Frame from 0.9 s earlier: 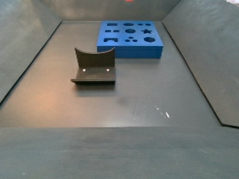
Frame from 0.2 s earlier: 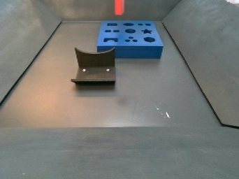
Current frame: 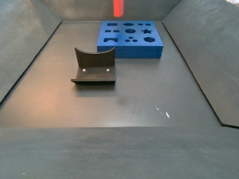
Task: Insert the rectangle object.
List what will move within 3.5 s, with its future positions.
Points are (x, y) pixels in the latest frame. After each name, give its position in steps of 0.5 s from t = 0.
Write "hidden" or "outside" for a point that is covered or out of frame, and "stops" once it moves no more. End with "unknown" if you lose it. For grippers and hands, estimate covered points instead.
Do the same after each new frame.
red rectangular peg: (118, 8) (119, 10) (115, 11) (113, 12) (109, 12) (111, 12) (112, 14) (112, 15)

